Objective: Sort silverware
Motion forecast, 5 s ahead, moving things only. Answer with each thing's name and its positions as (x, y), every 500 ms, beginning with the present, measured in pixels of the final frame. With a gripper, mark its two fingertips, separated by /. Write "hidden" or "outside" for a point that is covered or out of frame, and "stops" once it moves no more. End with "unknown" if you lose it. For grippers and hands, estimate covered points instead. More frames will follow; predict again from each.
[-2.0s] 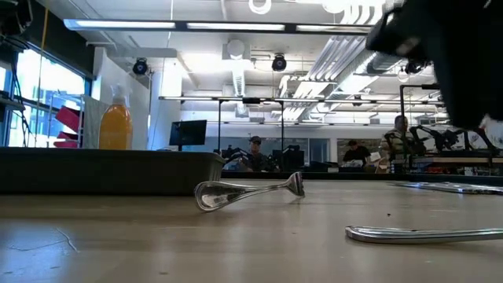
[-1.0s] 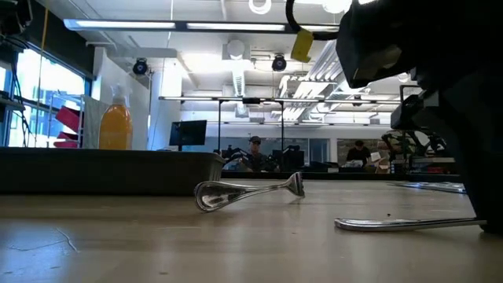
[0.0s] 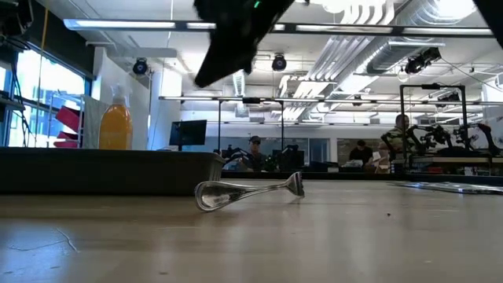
silver fork: (250, 190) (250, 190) (250, 190) (248, 188) (243, 183) (238, 179) (253, 190) (253, 190) (247, 182) (154, 97) (135, 127)
robot's right gripper: (199, 82)/(199, 82) (143, 138)/(143, 138) (144, 153)/(148, 152) (190, 54)/(186, 60) (287, 136)/(276, 139) (298, 188)/(295, 186) (311, 201)/(297, 188) (271, 199)/(266, 193) (254, 178)/(254, 178) (151, 94)/(151, 94) (147, 140)/(148, 140)

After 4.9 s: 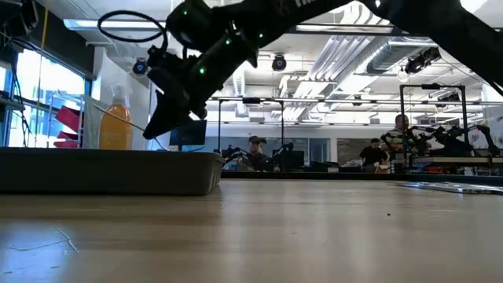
silver table knife: (439, 188) (439, 188) (439, 188) (439, 188) (439, 188) (429, 189) (413, 192) (397, 194) (385, 195) (375, 195) (365, 194)
robot's left gripper: outside outside outside outside outside (266, 43)/(269, 29) (332, 147)/(337, 149) (345, 170)/(347, 171) (372, 212)/(374, 215) (366, 222)/(368, 224) (364, 215)/(366, 217)
robot's right gripper: (148, 134)/(148, 134) (144, 131)/(148, 131) (289, 56)/(289, 61) (389, 145)/(397, 146) (411, 175)/(426, 174) (403, 186)/(419, 189) (388, 176)/(398, 183) (420, 185)/(435, 197) (365, 192)/(384, 207) (363, 191)/(379, 206) (366, 187)/(380, 203)

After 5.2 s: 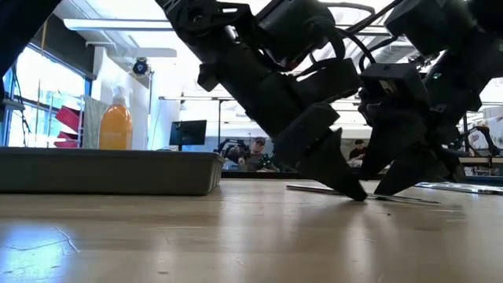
silver table knife: (362, 194) (364, 193) (367, 192) (367, 191) (366, 190) (357, 189) (267, 117) (134, 104) hidden hidden hidden
robot's left gripper: (356, 202)/(357, 203) (355, 215)/(356, 216) (357, 216)/(358, 217) (329, 180)/(329, 181) (331, 189)/(331, 198) (326, 202)/(326, 202) (280, 121)/(280, 121) (117, 108)/(117, 108) (92, 164)/(92, 164) (114, 164)/(107, 166) (105, 150)/(95, 155)
robot's right gripper: (371, 191)/(386, 206) (365, 190)/(379, 207) (372, 202)/(379, 211) (407, 216)/(407, 216) (400, 214)/(400, 214) (403, 204)/(402, 205) (392, 48)/(388, 71) (395, 30)/(391, 50) (382, 43)/(380, 62) (382, 41)/(381, 61) (317, 133)/(322, 142)

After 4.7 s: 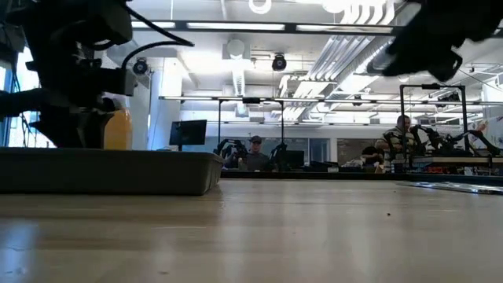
gray cutlery tray: (107, 171) (106, 171) (106, 171) (102, 171) (100, 172) stops
robot's left gripper: (100, 164)/(89, 168) (97, 147)/(87, 150) (99, 141)/(93, 145) (72, 154)/(66, 154) (52, 166)/(45, 165) (28, 169)/(19, 168) (20, 140)/(11, 138) (134, 99)/(130, 95) (223, 151)/(223, 151) (213, 166)/(213, 167) (201, 101)/(202, 101)
robot's right gripper: (385, 56)/(382, 75) (263, 157)/(270, 161) (231, 164)/(237, 164) (215, 157)/(220, 158) (209, 153)/(215, 154) (202, 148)/(209, 150) (250, 120)/(255, 121) (338, 117)/(339, 118) (320, 113)/(322, 115) (318, 112)/(320, 113) (349, 128)/(353, 127)

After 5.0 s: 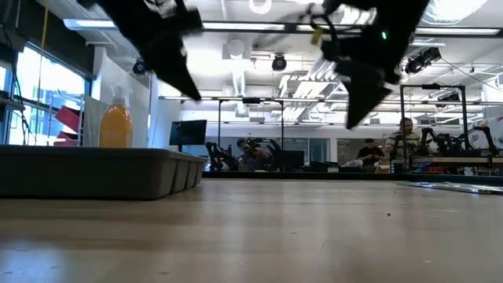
silver table knife: (450, 188) (450, 188) (418, 188) (400, 193) (400, 197) (402, 197) (397, 197) (391, 197) (382, 197) (376, 197) (378, 197)
robot's left gripper: (201, 101)/(202, 101) (185, 45)/(185, 44) (211, 58)/(211, 57) (292, 114)/(293, 113) (345, 173)/(345, 174) (374, 201)/(374, 201) (369, 209)/(369, 209) (371, 211)/(371, 211) (362, 218)/(362, 218) (366, 220)/(366, 220) (384, 210)/(384, 210)
robot's right gripper: (349, 128)/(353, 127) (430, 186)/(441, 177) (426, 195)/(441, 191) (375, 164)/(385, 171) (435, 171)/(447, 184) (381, 181)/(399, 193) (372, 169)/(387, 184) (382, 190)/(401, 206) (362, 187)/(380, 205) (374, 169)/(386, 183) (385, 184)/(395, 195)

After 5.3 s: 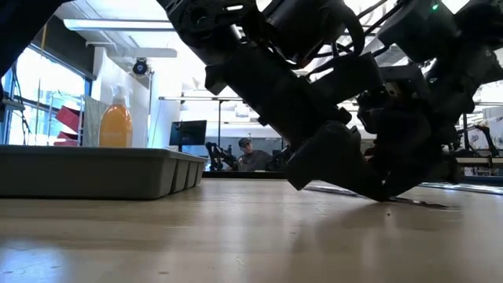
silver table knife: (374, 197) (370, 197) (372, 198) (369, 198) (367, 197) (371, 194) (374, 193) (375, 194) (376, 197) (374, 194) (365, 191)
robot's left gripper: (384, 207)/(384, 207) (380, 215)/(380, 215) (365, 195)/(365, 195) (358, 223)/(358, 223) (358, 227)/(358, 227) (355, 218)/(355, 218) (356, 207)/(356, 207) (357, 208)/(357, 208) (362, 211)/(362, 211) (361, 226)/(361, 226) (365, 228)/(365, 228)
robot's right gripper: (368, 192)/(381, 207) (373, 180)/(382, 199) (379, 177)/(391, 199) (363, 176)/(376, 199) (359, 173)/(371, 197) (361, 164)/(374, 190) (386, 162)/(397, 175) (390, 178)/(401, 194) (395, 183)/(410, 201) (362, 190)/(377, 213) (366, 201)/(377, 217)

